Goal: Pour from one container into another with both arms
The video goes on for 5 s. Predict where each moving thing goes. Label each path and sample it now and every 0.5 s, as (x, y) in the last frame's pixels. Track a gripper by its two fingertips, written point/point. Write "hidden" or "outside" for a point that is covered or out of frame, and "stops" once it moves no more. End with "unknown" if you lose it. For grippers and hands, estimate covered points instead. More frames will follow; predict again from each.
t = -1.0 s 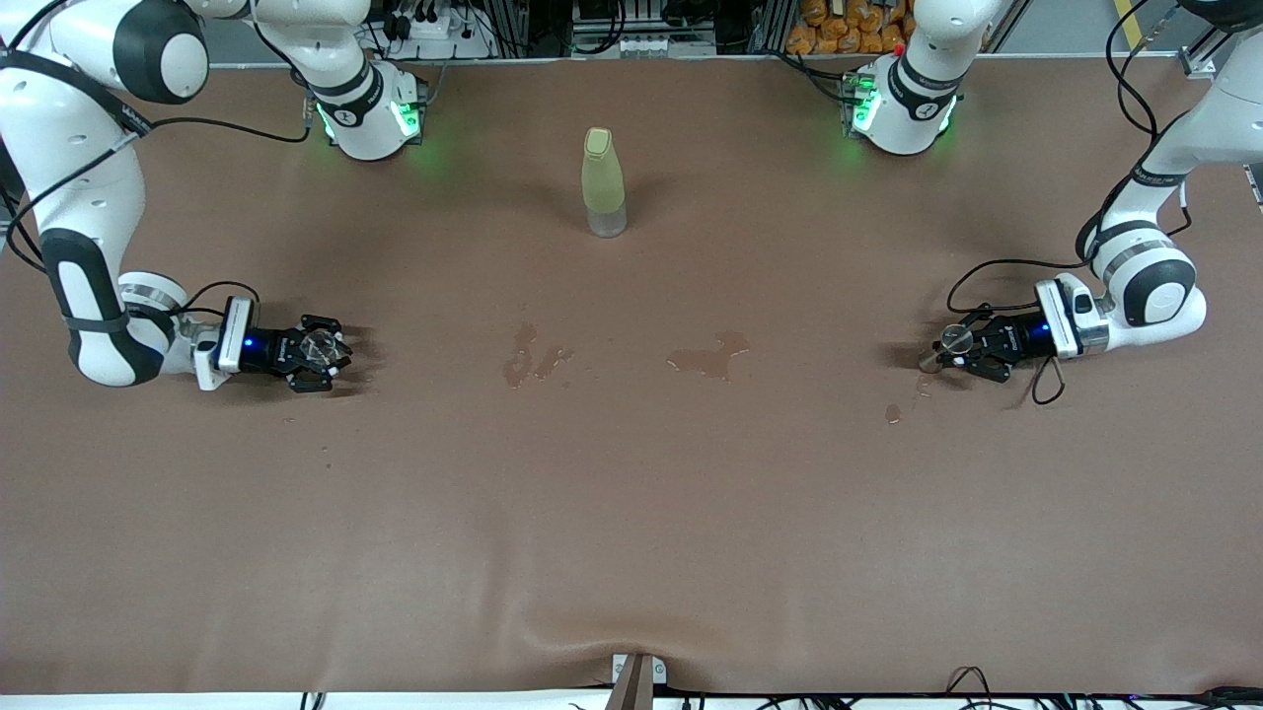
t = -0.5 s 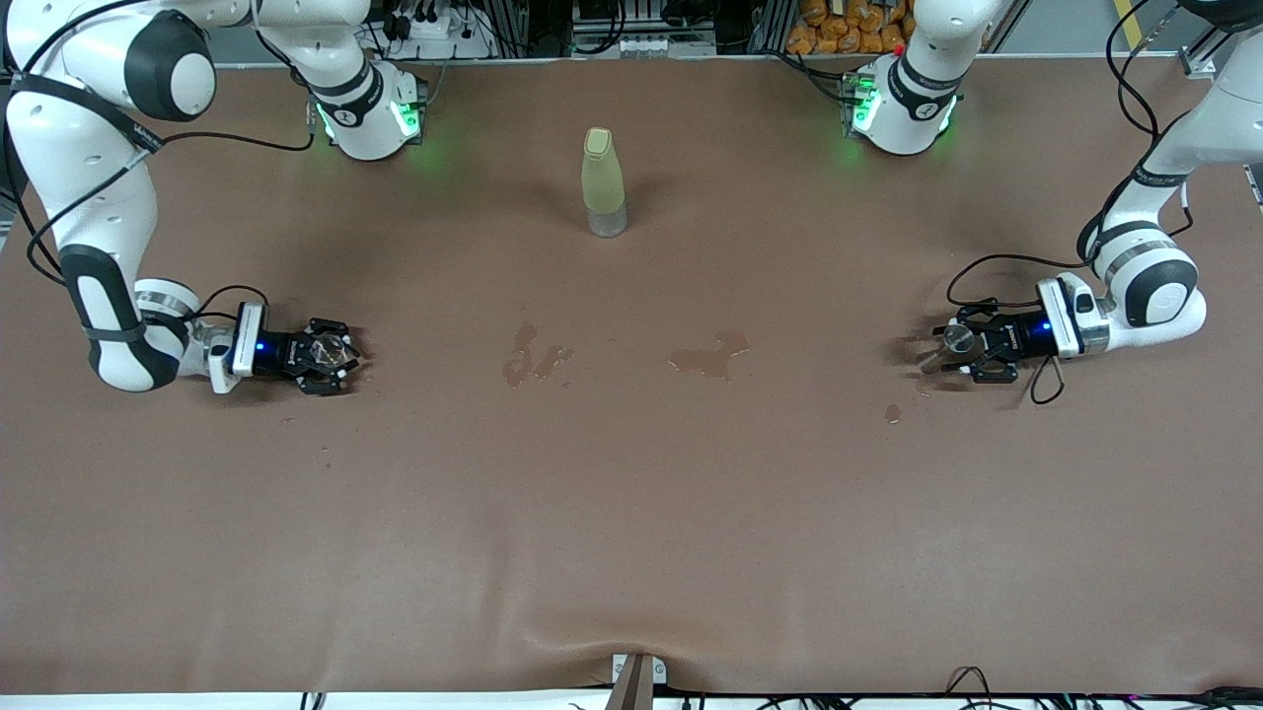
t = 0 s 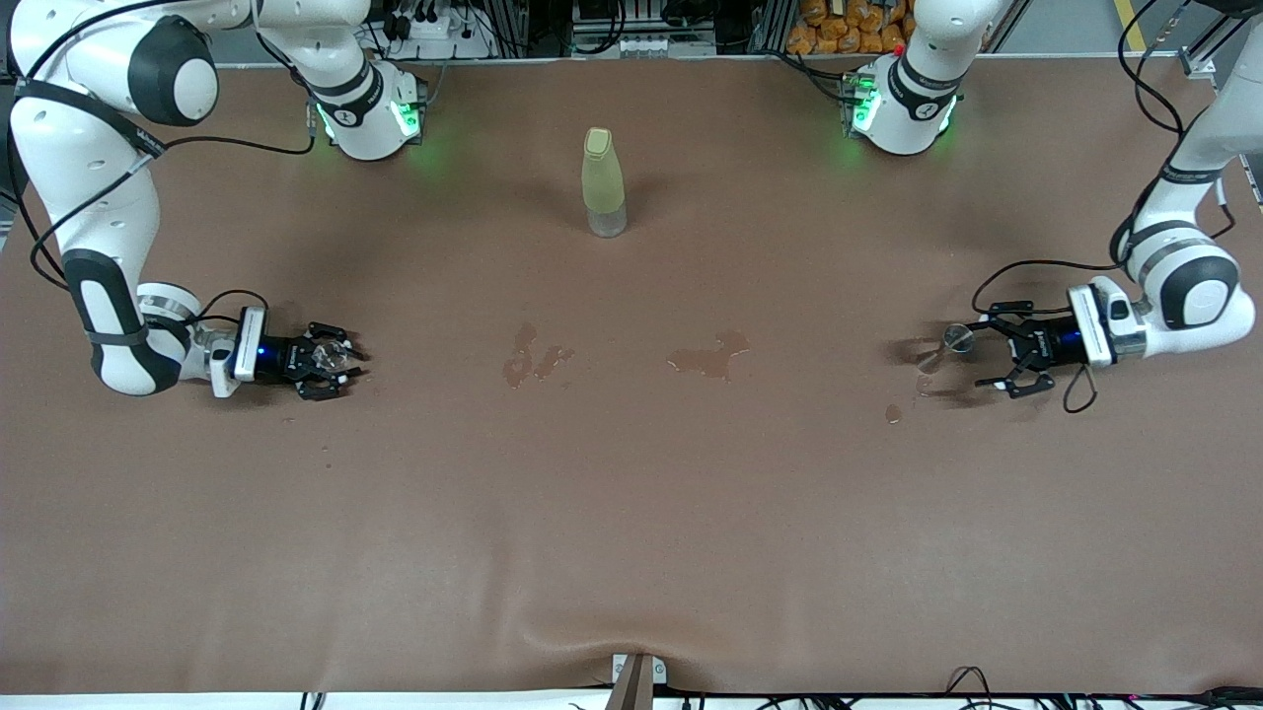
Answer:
robot's left gripper: (968, 330)/(981, 382) (1009, 330)/(1021, 385) (1039, 331)/(1050, 388) (1080, 318)/(1091, 377) (1104, 317)/(1136, 370) (1087, 319)/(1144, 348) (1049, 325)/(1114, 328) (1034, 319)/(1103, 323) (1038, 320)/(1107, 323) (1022, 326)/(1094, 328) (1018, 305)/(1094, 306)
robot's right gripper: (366, 371)/(368, 358) (349, 394)/(356, 349) (306, 409)/(316, 361) (245, 402)/(254, 347) (169, 355)/(193, 307) (100, 307)/(156, 279) (85, 270)/(156, 257) (58, 252)/(135, 244) (42, 254)/(120, 249) stops

